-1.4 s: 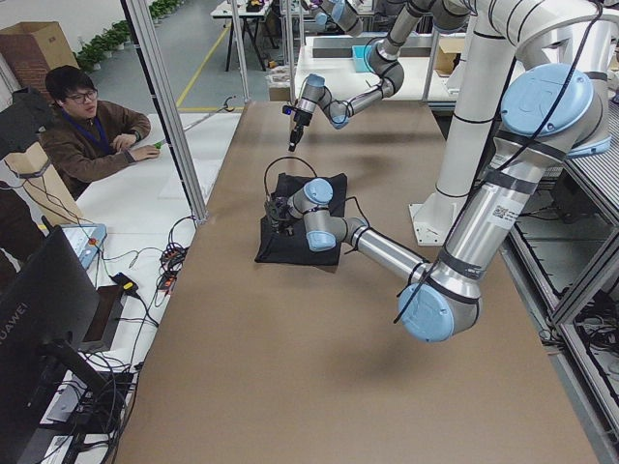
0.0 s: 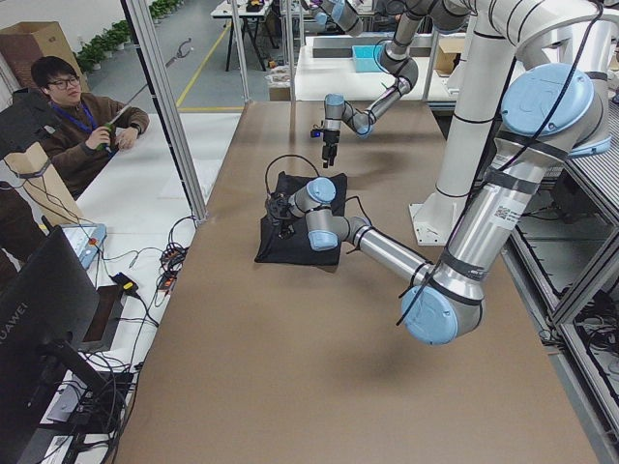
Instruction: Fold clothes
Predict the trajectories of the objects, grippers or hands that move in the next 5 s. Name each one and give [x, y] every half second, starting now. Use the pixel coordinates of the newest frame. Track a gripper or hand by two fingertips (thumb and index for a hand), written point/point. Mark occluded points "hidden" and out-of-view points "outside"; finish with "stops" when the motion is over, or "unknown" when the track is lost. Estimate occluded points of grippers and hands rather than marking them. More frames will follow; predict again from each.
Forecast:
black garment: [302, 220] [302, 220] [302, 220] [302, 220] [308, 220] [316, 219] [323, 218] [330, 218] [337, 218] stops
green-handled reacher tool: [138, 93] [121, 98] [104, 104] [93, 113] [89, 114] [87, 109] [90, 111] [95, 115] [100, 119] stops
left gripper: [284, 239]/[281, 234] [286, 239]/[283, 234] [287, 239]/[284, 234] [288, 239]/[285, 234] [290, 239]/[287, 235] [292, 240]/[289, 236] [300, 242]/[297, 237] [310, 244]/[307, 239] [320, 245]/[317, 241] [330, 262]/[327, 257] [336, 274]/[333, 270]
right gripper: [325, 168]/[332, 165] [331, 171]/[337, 169] [336, 174]/[342, 173] [341, 174]/[345, 173] [353, 171]/[356, 171] [370, 169]/[373, 169] [374, 169]/[378, 169] [374, 171]/[378, 171] [373, 173]/[379, 172] [362, 169]/[368, 168] [353, 165]/[359, 164]
hand on the left: [109, 130]/[109, 141] [84, 137]/[85, 146] [58, 145]/[61, 152] outside outside outside outside outside [68, 172]/[72, 177] stops
hand on the right: [119, 139]/[118, 146] [113, 123]/[111, 128] [108, 106]/[104, 110] [107, 104]/[103, 110] [102, 104]/[97, 109] [93, 100]/[87, 104] [98, 100]/[92, 104] [106, 102]/[102, 107] [115, 104]/[111, 109] stops

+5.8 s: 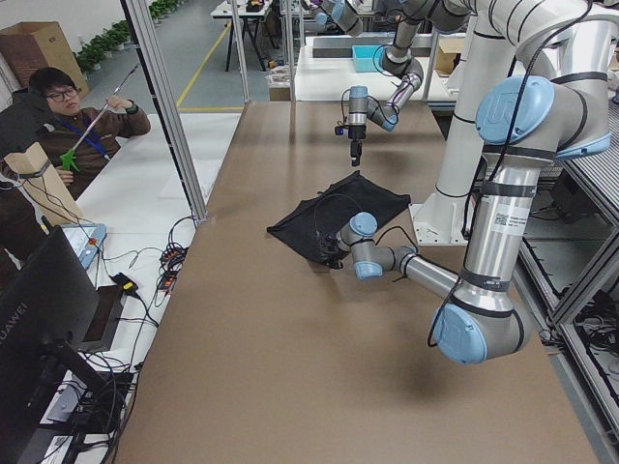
black garment: [338, 218] [331, 219] [324, 221] [316, 223] [307, 225] [304, 225] stops
left gripper: [329, 267]/[327, 264] [306, 262]/[304, 259] [284, 258]/[282, 255] [263, 251]/[262, 248] [247, 238]/[245, 236] [243, 237]/[241, 233] [245, 239]/[243, 235] [247, 241]/[244, 237] [252, 251]/[249, 248] [255, 259]/[252, 256] [255, 261]/[252, 257]
right gripper: [352, 165]/[358, 164] [351, 165]/[357, 164] [350, 165]/[356, 164] [349, 164]/[354, 164] [348, 164]/[353, 164] [344, 167]/[348, 167] [337, 170]/[341, 170] [331, 173]/[335, 173] [314, 185]/[318, 187] [301, 195]/[305, 197] [295, 197]/[299, 199]

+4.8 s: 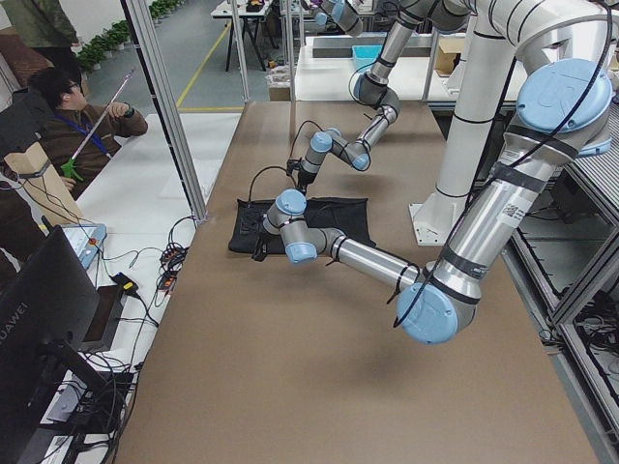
left gripper: [255, 261]/[252, 257] [255, 261]/[252, 257] [254, 259]/[251, 255] [254, 256]/[251, 253] [253, 255]/[250, 253] [251, 258]/[248, 254] [248, 259]/[246, 255] [247, 257]/[244, 254] [246, 254]/[243, 251] stops
right gripper: [297, 196]/[301, 198] [294, 197]/[298, 199] [291, 193]/[295, 195] [289, 188]/[292, 190] [287, 187]/[289, 188] [283, 190]/[287, 192] [278, 193]/[282, 195] [273, 194]/[277, 196] [271, 190]/[275, 192] [271, 182]/[275, 184] [278, 189]/[282, 191]

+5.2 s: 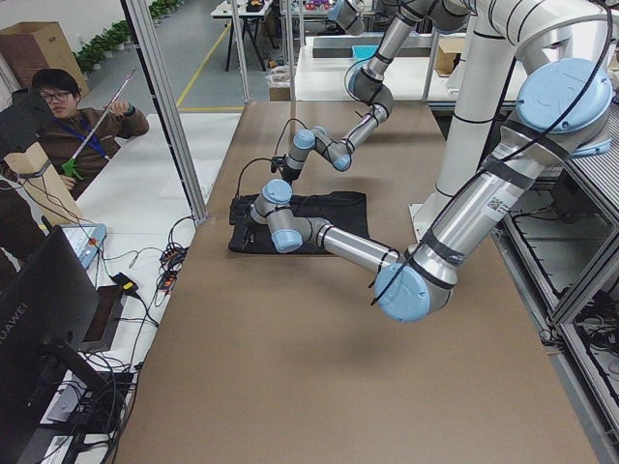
right gripper: [282, 192]/[286, 194] [286, 194]/[289, 195] [289, 194]/[292, 195] [292, 183]/[295, 183] [299, 188]/[302, 189] [306, 193]/[309, 194] [313, 198]/[315, 199] [316, 190]/[319, 190] [319, 182]/[323, 182] [325, 186]/[329, 186] [332, 191]/[336, 191]

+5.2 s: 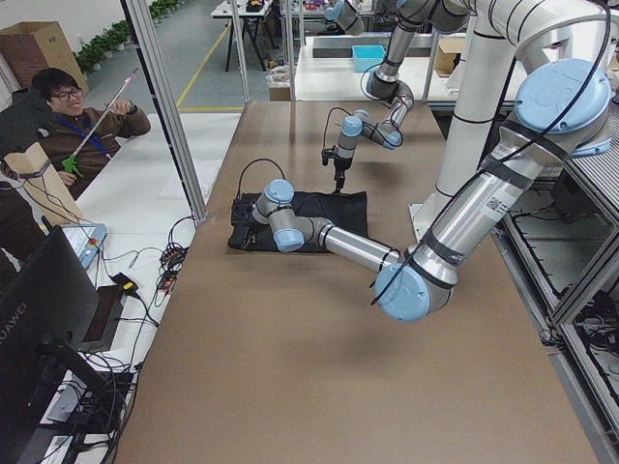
green-handled reacher tool: [102, 119] [102, 119] [102, 119] [102, 119] [105, 121] [113, 125] [118, 127] [121, 134] [118, 149] [118, 161] [123, 166]
left gripper: [246, 249]/[244, 247] [246, 248]/[244, 246] [246, 246]/[244, 244] [246, 244]/[243, 242] [249, 243]/[246, 240] [255, 241]/[252, 237] stops
right gripper: [336, 193]/[339, 193] [335, 192]/[338, 192] [334, 191]/[337, 191] [336, 186]/[339, 187] [337, 183]/[341, 184] [334, 189]/[338, 190] [336, 189]/[341, 191] [338, 191]/[344, 193] [343, 196]/[348, 198] [346, 201]/[352, 203] [345, 205]/[353, 207]
hand on the left: [71, 174]/[75, 178] [71, 174]/[76, 178] [71, 174]/[76, 178] [72, 173]/[77, 177] [72, 170]/[78, 173] [72, 165]/[78, 170] [71, 163]/[77, 169] [68, 163]/[74, 168] [60, 164]/[65, 169] [57, 165]/[62, 170] [61, 168]/[67, 172]
hand on the right: [113, 103]/[109, 107] [114, 104]/[110, 108] [114, 105]/[110, 108] [114, 105]/[110, 108] [116, 111]/[112, 114] [113, 113]/[108, 116] [82, 84]/[76, 85] [61, 64]/[54, 64] outside outside outside

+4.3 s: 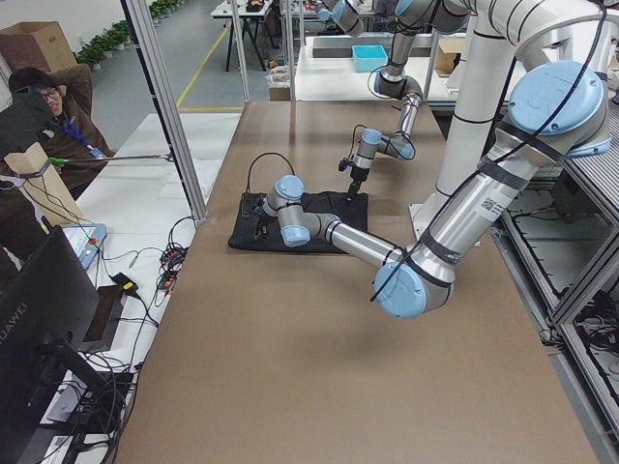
green-handled reacher tool: [116, 159] [121, 164] [125, 168] [128, 172] [131, 175] stops
left gripper: [257, 240]/[254, 236] [257, 241]/[254, 238] [262, 243]/[259, 239] [277, 243]/[274, 238] [292, 243]/[288, 238] [324, 260]/[319, 255] [355, 278]/[350, 273] [364, 278]/[359, 273] [368, 275]/[363, 269] [370, 272]/[366, 266] [372, 269]/[368, 263]
hand on the left: [55, 164]/[60, 169] [59, 167]/[65, 171] [63, 169]/[70, 174] [65, 171]/[72, 177] [68, 174]/[75, 180] outside outside outside outside outside outside
hand on the right: outside outside outside outside outside outside [105, 110]/[99, 105] [107, 122]/[105, 115] [107, 136]/[104, 133] [107, 150]/[103, 152] [107, 160]/[102, 167]

